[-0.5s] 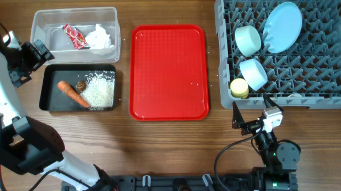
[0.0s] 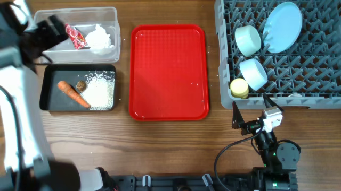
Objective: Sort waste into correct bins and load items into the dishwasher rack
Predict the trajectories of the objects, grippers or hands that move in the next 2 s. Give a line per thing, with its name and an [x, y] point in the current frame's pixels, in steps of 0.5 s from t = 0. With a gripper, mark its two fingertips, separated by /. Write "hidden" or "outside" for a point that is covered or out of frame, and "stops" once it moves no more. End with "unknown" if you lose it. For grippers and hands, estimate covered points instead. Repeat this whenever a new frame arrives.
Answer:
robot's left gripper: [35, 40]/[62, 27] [84, 80]/[111, 78] [78, 98]/[106, 95] [80, 103]/[107, 100] [80, 103]/[107, 100]

